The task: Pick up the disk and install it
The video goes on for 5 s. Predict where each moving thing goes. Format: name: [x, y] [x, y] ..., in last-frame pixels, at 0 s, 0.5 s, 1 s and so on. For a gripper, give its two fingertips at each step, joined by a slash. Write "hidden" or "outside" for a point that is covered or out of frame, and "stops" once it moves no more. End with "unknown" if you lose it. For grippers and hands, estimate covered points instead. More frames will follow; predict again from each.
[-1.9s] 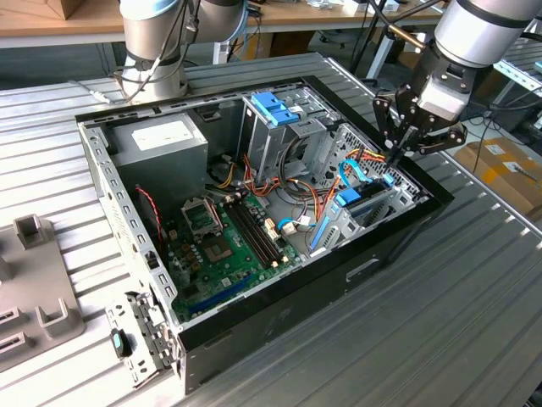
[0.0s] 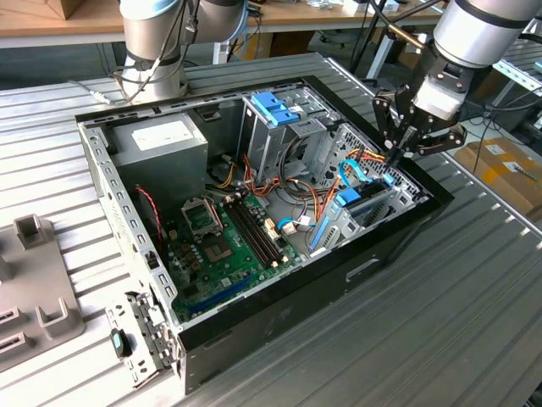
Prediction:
black SATA power connector: [389, 165] [389, 165] [388, 166] [385, 168] [385, 169] [384, 170] [383, 171] [382, 172] stops
gripper: [391, 158]/[395, 159] [392, 158]/[396, 160] [393, 159]/[397, 161] [389, 161]/[393, 163] [388, 162]/[392, 164] [388, 163]/[392, 166] [388, 163]/[392, 166] [388, 164]/[391, 166] [386, 165]/[390, 168] stops

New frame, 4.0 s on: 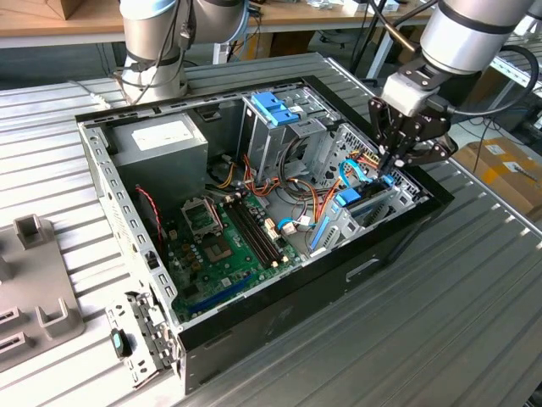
gripper: [386, 165]/[390, 168] [385, 166]/[389, 169] [383, 168]/[386, 171] [383, 168]/[386, 171] [383, 169]/[386, 172] [381, 169]/[384, 172] [380, 170]/[383, 173] stops

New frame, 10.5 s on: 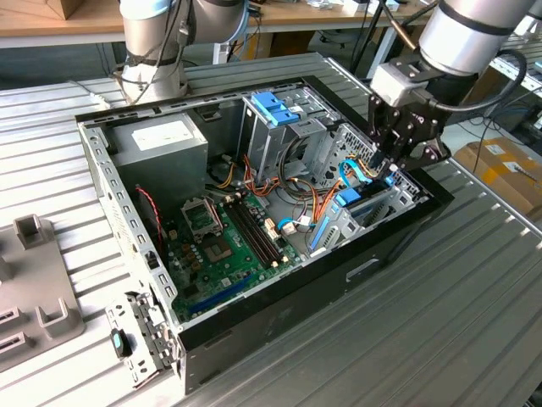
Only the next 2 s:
gripper: [378, 163]/[387, 173] [383, 156]/[392, 165] [384, 154]/[393, 164] [381, 155]/[390, 165] [380, 156]/[389, 165]

